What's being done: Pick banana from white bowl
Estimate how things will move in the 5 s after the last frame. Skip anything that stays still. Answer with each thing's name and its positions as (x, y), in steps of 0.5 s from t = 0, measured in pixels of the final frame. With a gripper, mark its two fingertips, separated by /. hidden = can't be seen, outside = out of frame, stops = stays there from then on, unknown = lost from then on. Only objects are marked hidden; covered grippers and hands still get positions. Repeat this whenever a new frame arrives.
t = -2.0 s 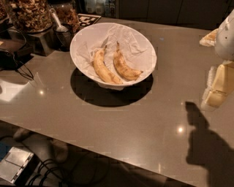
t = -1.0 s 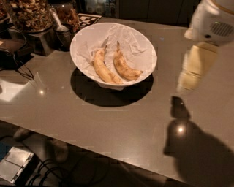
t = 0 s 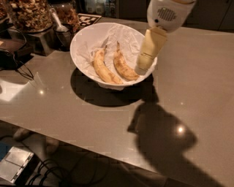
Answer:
robot gripper: (139, 73)/(154, 26) (125, 61)/(155, 26) (116, 57)/(151, 28) (113, 58)/(146, 33) (114, 60)/(144, 40) (115, 62)/(142, 46) (117, 63)/(141, 50) (116, 66)/(136, 53) (117, 67)/(135, 56) (118, 69)/(134, 59) (120, 71)/(134, 62)

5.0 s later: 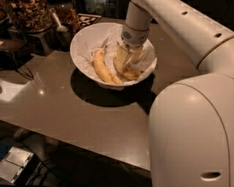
brown-spotted banana: (124, 66) (124, 66) (124, 66) (123, 66) (122, 66) (123, 66) (123, 66) (124, 65) (126, 65) (128, 62) (132, 56)
robot gripper: (120, 71)/(134, 62) (120, 72)/(134, 64) (120, 73)/(134, 65) (120, 73)/(132, 67) (120, 73)/(132, 68) (121, 73)/(132, 68) (121, 73)/(131, 68) (122, 73)/(131, 67) (124, 70)/(132, 64) (126, 66)/(134, 60) (131, 60)/(139, 54)

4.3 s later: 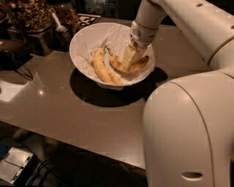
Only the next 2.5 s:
brown-spotted banana: (127, 64) (131, 58) (135, 52) (139, 49) (146, 51) (152, 53)
robot gripper: (125, 68)/(133, 62) (129, 62)/(137, 56) (134, 56)/(141, 50) (139, 52)/(147, 47) (148, 55)/(154, 48) (156, 57)/(162, 50)

